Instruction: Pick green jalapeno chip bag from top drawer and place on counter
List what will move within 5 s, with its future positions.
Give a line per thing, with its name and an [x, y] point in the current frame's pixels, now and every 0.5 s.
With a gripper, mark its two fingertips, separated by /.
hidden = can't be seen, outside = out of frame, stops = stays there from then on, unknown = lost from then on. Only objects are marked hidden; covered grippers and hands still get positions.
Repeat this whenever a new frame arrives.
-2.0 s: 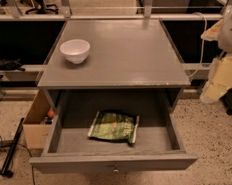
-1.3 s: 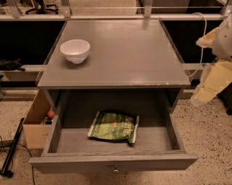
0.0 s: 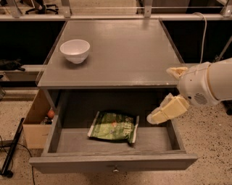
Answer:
robot gripper: [167, 70]/[149, 119] [161, 84]/[140, 130] [154, 97]/[132, 140] [148, 104]/[126, 145] [143, 106]/[122, 144] [138, 108]/[118, 143] [134, 109]/[115, 143] [134, 110]/[116, 143] [133, 111]/[116, 143] [130, 113]/[115, 142] [128, 115]/[115, 140]

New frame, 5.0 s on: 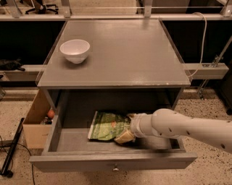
green jalapeno chip bag: [113, 126] [113, 126] [113, 126] [113, 126] [119, 127] [130, 124] [138, 121] [141, 112] [143, 103] [140, 90] [137, 73]
robot gripper: [128, 115]/[115, 140] [126, 116]/[116, 137] [126, 117]/[116, 137] [126, 117]/[116, 137] [130, 118]/[122, 132] [139, 114]/[134, 128] [149, 109]/[145, 125] [152, 98]/[148, 116] [155, 87]/[152, 106] [151, 74]/[149, 93] [146, 57]/[144, 74]

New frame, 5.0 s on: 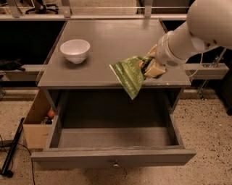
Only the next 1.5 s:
green jalapeno chip bag: [137, 73] [140, 62] [142, 57] [142, 56]
robot gripper: [146, 57]/[144, 74] [149, 47]/[147, 63] [150, 43]/[148, 58] [150, 41]/[149, 56]

